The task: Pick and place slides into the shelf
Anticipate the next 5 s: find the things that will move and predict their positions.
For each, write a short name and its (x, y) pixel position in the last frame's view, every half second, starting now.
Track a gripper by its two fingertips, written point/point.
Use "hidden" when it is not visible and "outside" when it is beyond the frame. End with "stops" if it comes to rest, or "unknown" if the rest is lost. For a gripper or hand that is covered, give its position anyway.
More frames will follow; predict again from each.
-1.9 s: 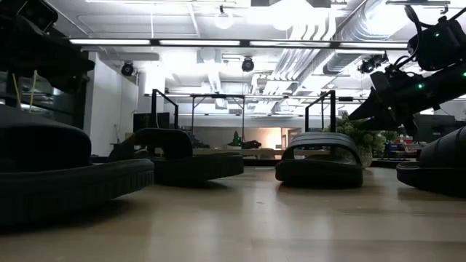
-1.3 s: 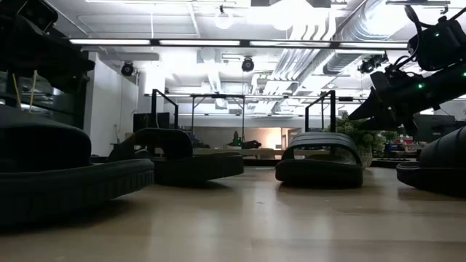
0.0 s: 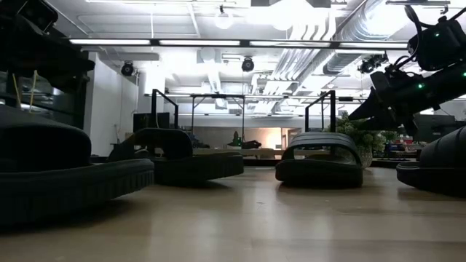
robot's left gripper: (97, 69)/(88, 63) (98, 68)/(89, 63) (98, 69)/(90, 62) (109, 75)/(106, 69) (113, 46)/(111, 38) (113, 11)/(112, 3) (112, 0)/outside outside stops
robot's right gripper: (349, 119)/(357, 128) (350, 121)/(357, 126) (349, 119)/(358, 128) (350, 117)/(360, 127) (347, 117)/(355, 129) (342, 101)/(348, 116) (346, 33)/(341, 53) (347, 8)/(340, 28) outside/(342, 16) outside outside

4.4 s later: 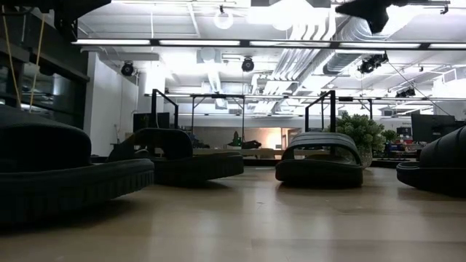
robot's right gripper: outside/(334, 6) outside outside outside outside outside outside outside outside outside outside

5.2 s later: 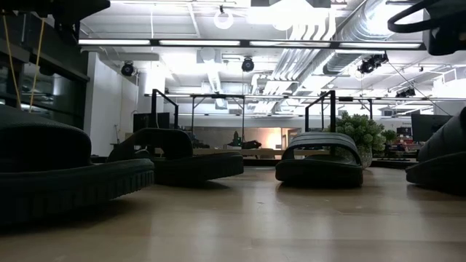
black slide sandal: (463, 156) (451, 127) (405, 74) (354, 47) (320, 55) (297, 77) (298, 108) (301, 121) (301, 122) (305, 129) (304, 140)
robot's right gripper: outside (455, 102)/(455, 101) (368, 80)/(368, 80) (323, 55)/(323, 55) (307, 53)/(307, 53) (286, 80)/(286, 80) (286, 110)/(286, 110) (291, 120)/(291, 120) (292, 121)/(292, 121) (296, 127)/(296, 127) (295, 138)/(295, 138)

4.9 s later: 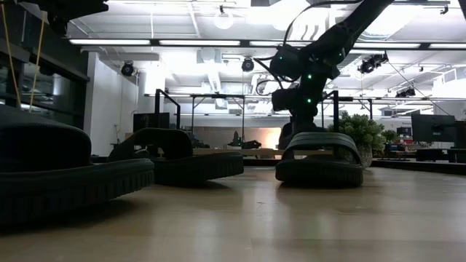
robot's right gripper: (295, 138)/(295, 138) (296, 138)/(296, 138) (300, 138)/(300, 137) (302, 141)/(300, 136) (301, 140)/(300, 134) (301, 138)/(300, 133) (301, 140)/(300, 132) (303, 129)/(302, 121) (296, 118)/(295, 111) (278, 104)/(277, 99) (266, 87)/(265, 84)

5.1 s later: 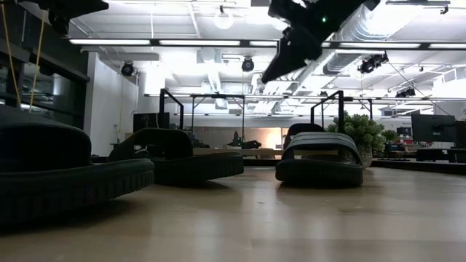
black slide sandal: (172, 159) (172, 159) (172, 159) (172, 159) (172, 159) (172, 159) (172, 159) (172, 159) (172, 158) (174, 154) (176, 149)
robot's left gripper: (109, 3)/outside outside stops
robot's right gripper: (261, 80)/(261, 78) (246, 39)/(246, 42) (239, 55)/(240, 54) (216, 73)/(218, 66) (205, 99)/(209, 90) (195, 106)/(200, 97) (173, 131)/(179, 118) (154, 147)/(163, 133) (163, 144)/(172, 132) (169, 139)/(169, 138) (169, 139)/(169, 139)

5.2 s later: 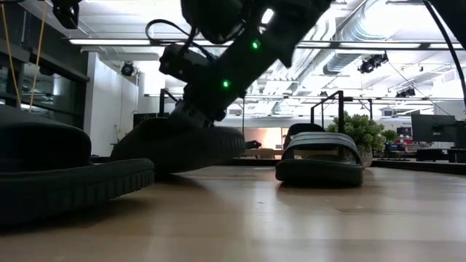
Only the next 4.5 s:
black slide sandal: (177, 147) (186, 137) (191, 117) (204, 87) (226, 30) (240, 19) (248, 39) (254, 63) (256, 92) (259, 106)
robot's right gripper: (170, 135)/(170, 135) (180, 127)/(180, 127) (187, 111)/(187, 111) (201, 83)/(201, 83) (220, 22)/(220, 22) (255, 7)/(255, 7) (260, 38)/(260, 38) (261, 66)/(262, 66) (265, 94)/(265, 94) (269, 112)/(269, 112)

